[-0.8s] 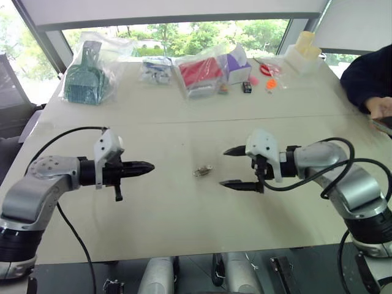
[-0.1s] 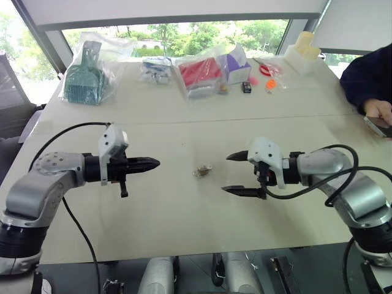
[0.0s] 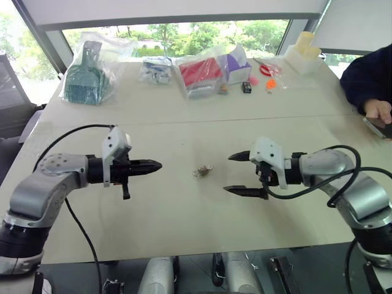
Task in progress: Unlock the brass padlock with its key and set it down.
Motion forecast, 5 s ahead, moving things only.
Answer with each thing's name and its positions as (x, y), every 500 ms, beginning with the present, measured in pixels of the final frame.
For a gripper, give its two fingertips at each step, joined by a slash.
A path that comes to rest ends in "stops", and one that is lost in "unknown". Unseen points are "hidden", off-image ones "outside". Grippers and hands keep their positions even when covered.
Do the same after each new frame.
brass padlock: (201, 171) (201, 171) (201, 171) (202, 171) (181, 158) (178, 148) (181, 147) (182, 146) (184, 144) stops
small silver key: (209, 167) (209, 167) (209, 167) (209, 167) (190, 156) (189, 146) (191, 146) stops
left gripper: (162, 165)/(162, 166) (177, 163)/(184, 179) (196, 161)/(208, 184) (205, 165)/(209, 172) (186, 153)/(188, 162) (185, 143)/(186, 152) (187, 142)/(189, 151) (189, 140)/(190, 150) (190, 138)/(191, 148) (190, 137)/(191, 147) (188, 136)/(188, 147)
right gripper: (228, 159)/(223, 188) (229, 159)/(221, 188) (232, 158)/(222, 187) (233, 157)/(221, 186) (214, 144)/(205, 173) (198, 126)/(192, 156) (192, 137)/(190, 150) (190, 144)/(190, 146) (189, 134)/(190, 149) (186, 131)/(187, 150) (183, 137)/(184, 145)

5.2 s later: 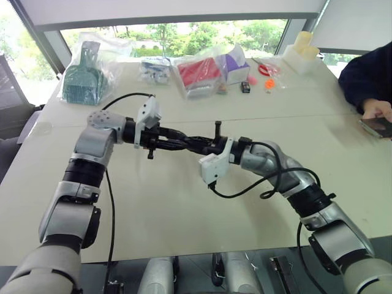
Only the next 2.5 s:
brass padlock: (180, 142) (180, 142) (180, 143) (186, 144) (196, 145) (204, 148)
small silver key: (190, 143) (190, 143) (190, 143) (196, 144) (204, 146) (212, 151)
left gripper: (187, 136)/(186, 147) (179, 120)/(182, 135) (179, 133)/(180, 138) (173, 142)/(174, 144) (166, 145)/(166, 146) (161, 148)/(161, 149)
right gripper: (183, 139)/(183, 143) (183, 139)/(183, 143) (183, 139)/(184, 143) (189, 140)/(189, 145) (198, 142)/(199, 147) (205, 142)/(205, 153)

